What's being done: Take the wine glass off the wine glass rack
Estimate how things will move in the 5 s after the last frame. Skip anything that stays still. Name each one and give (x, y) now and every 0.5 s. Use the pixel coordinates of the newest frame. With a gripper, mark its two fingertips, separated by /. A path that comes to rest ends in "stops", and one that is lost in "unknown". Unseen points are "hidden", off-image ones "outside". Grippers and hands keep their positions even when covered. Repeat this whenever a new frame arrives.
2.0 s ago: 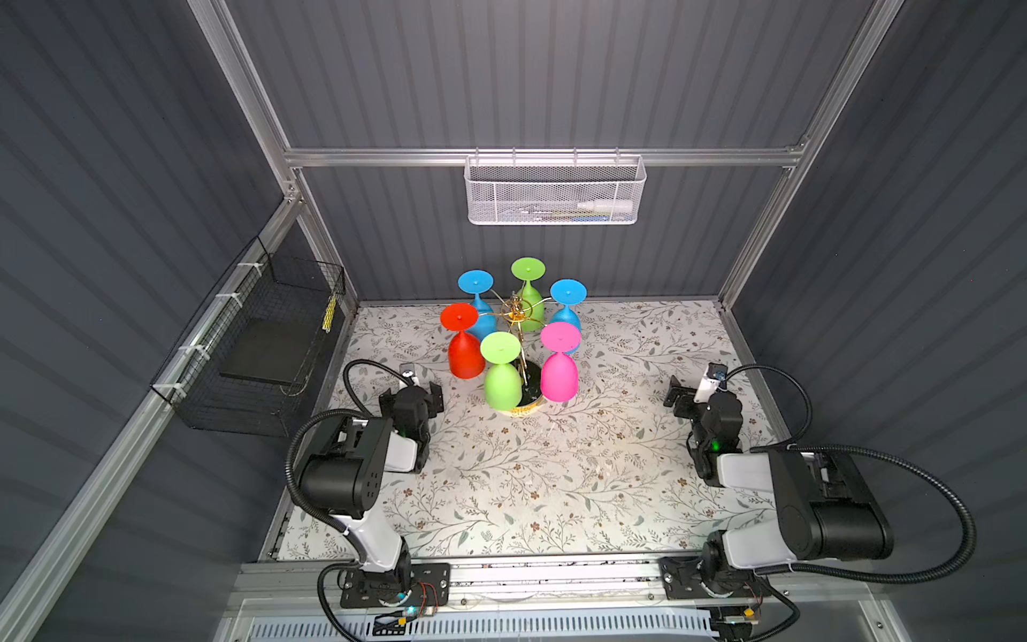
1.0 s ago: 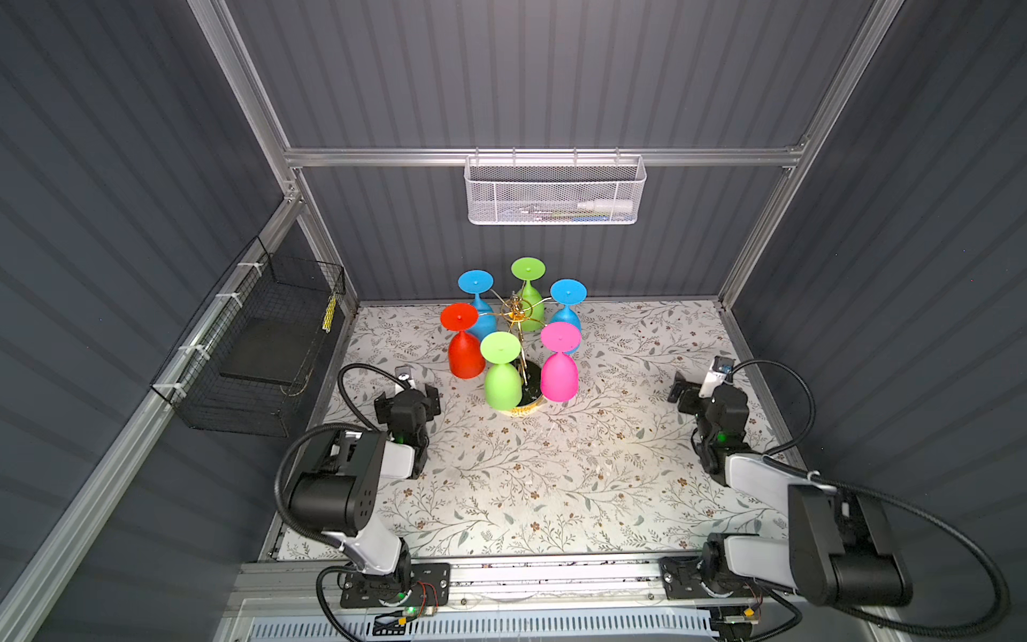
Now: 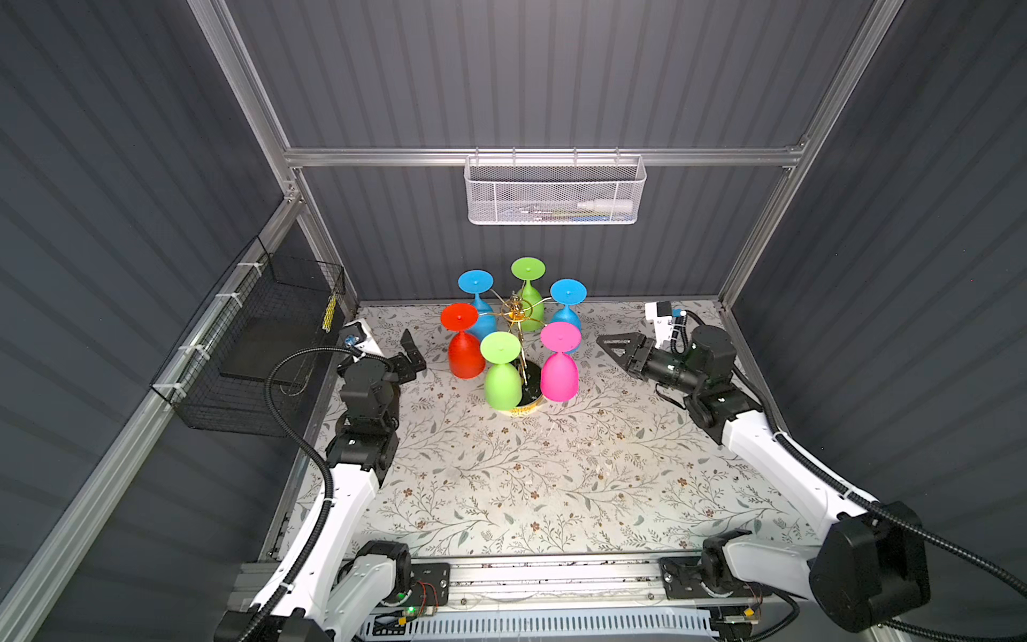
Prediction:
pink wine glass: (560, 364) (552, 362) (548, 363) (548, 363) (547, 361) (555, 358) (568, 352) (558, 346) (550, 345) (542, 342) (545, 351)
robot's right gripper: (597, 340)/(603, 346) (578, 336)/(582, 342) (570, 328)/(574, 335) (564, 329)/(569, 336) (563, 333)/(566, 336) (565, 332)/(567, 334) (572, 330)/(572, 330) (571, 324)/(571, 324) (562, 318)/(562, 318) (552, 318)/(552, 318) (554, 326)/(554, 326)

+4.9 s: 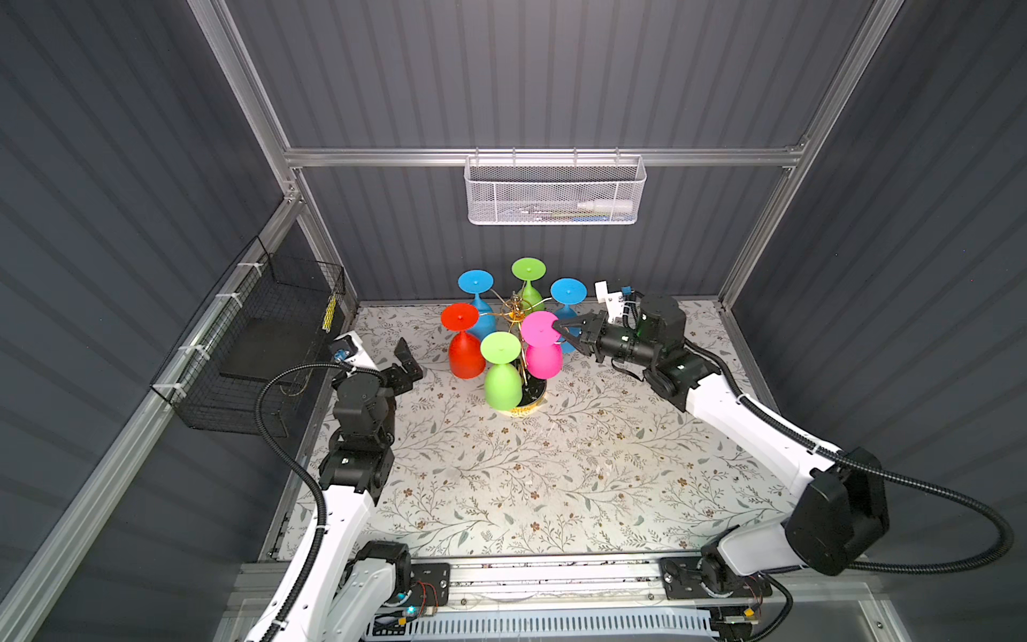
pink wine glass: (542, 347) (554, 368) (603, 355) (595, 341) (586, 327) (585, 326) (589, 313) (600, 305) (598, 313) stops
robot's left gripper: (360, 358)/(404, 341) (353, 360)/(396, 340) (397, 313)/(433, 308) (519, 316)/(532, 324) (559, 326)/(566, 339) (574, 334)/(575, 342) (580, 326)/(580, 326) (590, 304)/(589, 304) (589, 313)/(589, 312) stops
robot's right gripper: (552, 324)/(553, 324) (562, 345)/(562, 345) (612, 342)/(612, 342) (610, 320)/(610, 320) (595, 322)/(596, 322) (588, 323)/(588, 323) (593, 324)/(599, 322) (628, 348)/(663, 332) (605, 347)/(646, 320) (588, 337)/(628, 307) (576, 328)/(611, 299)

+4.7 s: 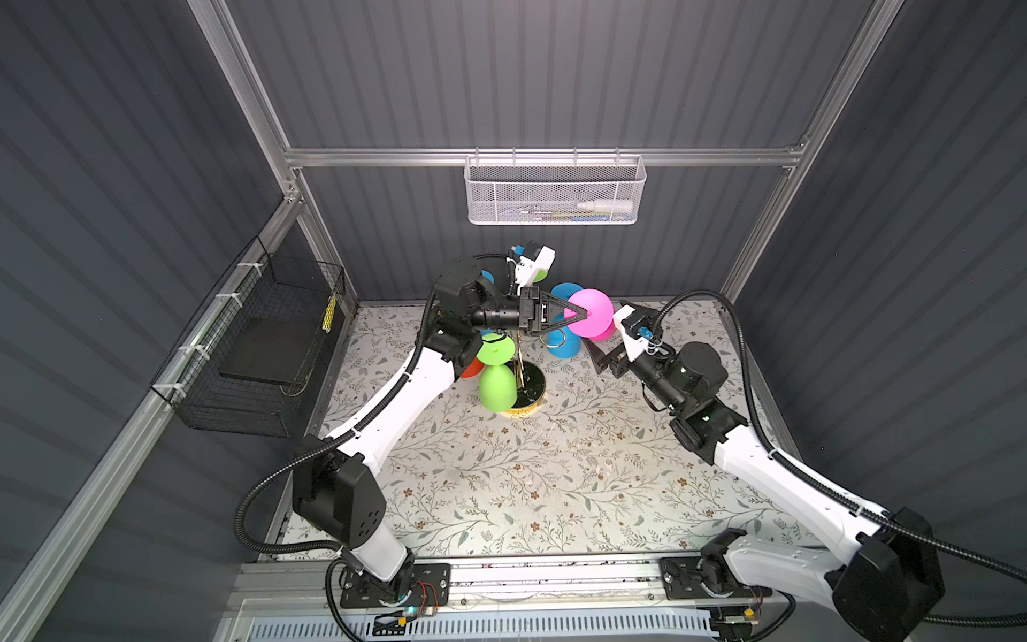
pink wine glass: (594, 316) (593, 317) (592, 318) (592, 318) (592, 318) (598, 319) (613, 323) (629, 331) (613, 343) (600, 346) (591, 347)
robot's left gripper: (586, 316)/(586, 315) (585, 316)/(585, 316) (585, 317)/(585, 317) (584, 316)/(584, 316) (583, 315)/(583, 314) (576, 310)/(578, 307) (542, 292)/(548, 289) (532, 286)/(547, 304) (551, 286)/(561, 309) (564, 292)/(572, 316) (568, 294)/(574, 313)
robot's right gripper: (581, 331)/(620, 301) (579, 332)/(614, 301) (577, 338)/(612, 305) (570, 328)/(603, 298) (571, 329)/(598, 303) (574, 335)/(600, 310) (592, 342)/(619, 321) (608, 354)/(635, 337) (597, 364)/(622, 348) (581, 366)/(605, 351) (575, 368)/(598, 353)

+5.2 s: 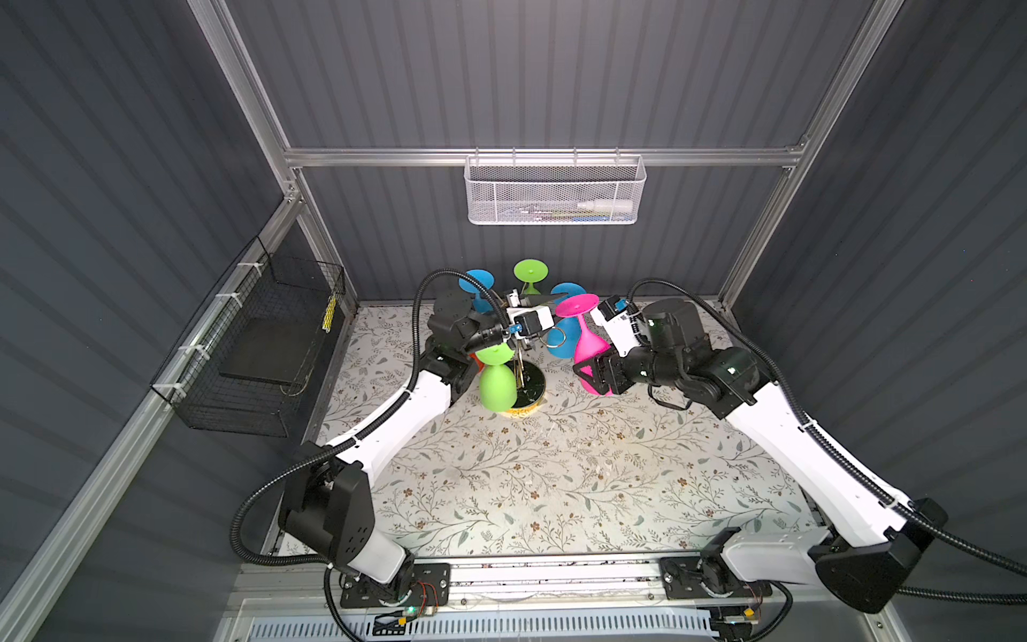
pink wine glass: (589, 347) (591, 347) (592, 345) (596, 326) (583, 307) (578, 303) (579, 300) (578, 298) (586, 299) (629, 308) (646, 310)
robot's left gripper: (568, 295)/(573, 310) (570, 301)/(571, 304) (567, 302)/(568, 303) (554, 294)/(555, 295) (532, 296)/(533, 297) (532, 300)/(533, 301) (533, 297)/(534, 297) (533, 296)/(534, 296) (514, 287)/(537, 297) (449, 275)/(496, 287) (416, 308)/(465, 313)
robot's right gripper: (573, 367)/(597, 352) (572, 365)/(595, 351) (574, 363)/(600, 349) (597, 342)/(626, 327) (655, 331)/(677, 323) (634, 322)/(644, 322) (614, 307)/(621, 307) (606, 300)/(606, 300) (614, 297)/(615, 297) (698, 296)/(698, 296) (671, 310)/(671, 310)

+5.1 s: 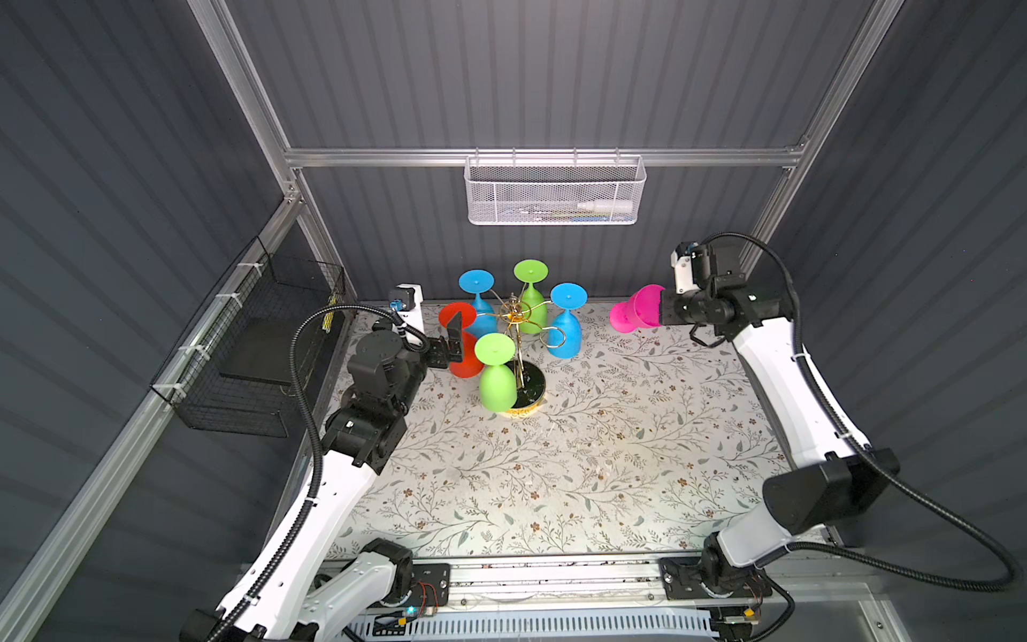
pink wine glass: (642, 308) (621, 302) (618, 316) (615, 327) (612, 332) stops
robot's right gripper: (666, 304)/(667, 304) (643, 293)/(643, 293) (637, 305)/(638, 305) (634, 316)/(634, 316) (625, 318)/(630, 317) (624, 298)/(643, 299) (615, 296)/(625, 304) (583, 287)/(590, 295) (577, 290)/(583, 296) (576, 293)/(579, 296) (577, 290)/(577, 291)

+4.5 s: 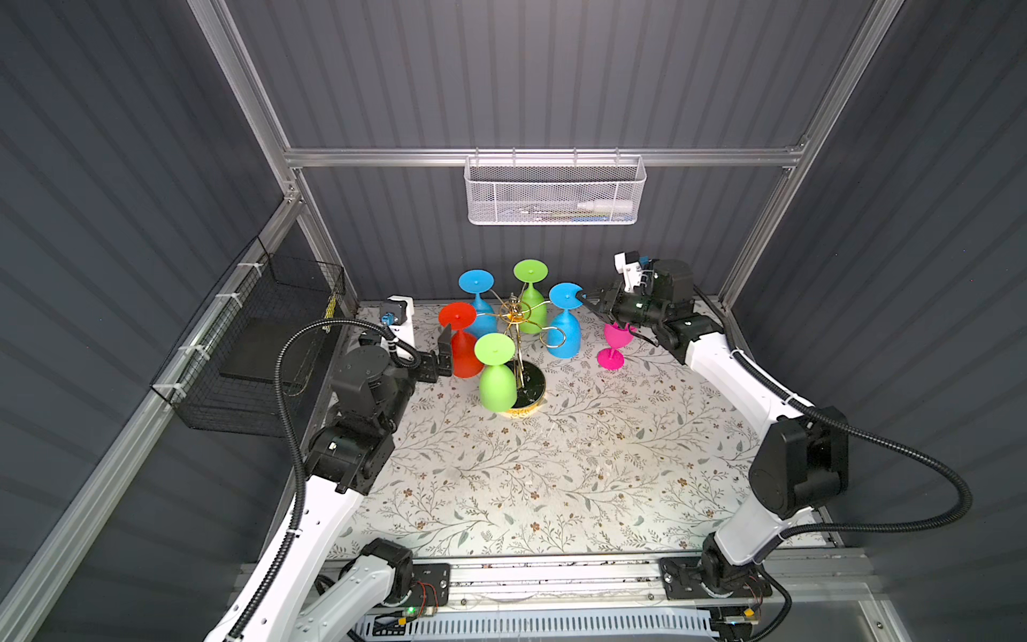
blue wine glass: (565, 323) (562, 317) (559, 312) (556, 309) (552, 312) (561, 316) (593, 306) (611, 295) (591, 300) (574, 303) (571, 303)
robot's left gripper: (398, 321)/(450, 328) (398, 321)/(450, 328) (396, 321)/(449, 328) (396, 321)/(449, 328) (396, 321)/(449, 328) (396, 321)/(448, 328) (423, 314)/(470, 322) (499, 293)/(523, 309) (542, 292)/(549, 305) (557, 302)/(561, 314) (561, 306)/(562, 310)
robot's right gripper: (576, 293)/(579, 296) (577, 290)/(577, 291) (575, 286)/(575, 287) (565, 290)/(566, 291) (560, 293)/(561, 293) (572, 299)/(572, 299) (608, 297)/(608, 297) (623, 291)/(623, 290) (598, 302)/(599, 302) (581, 305)/(581, 305) (580, 306)/(580, 306)

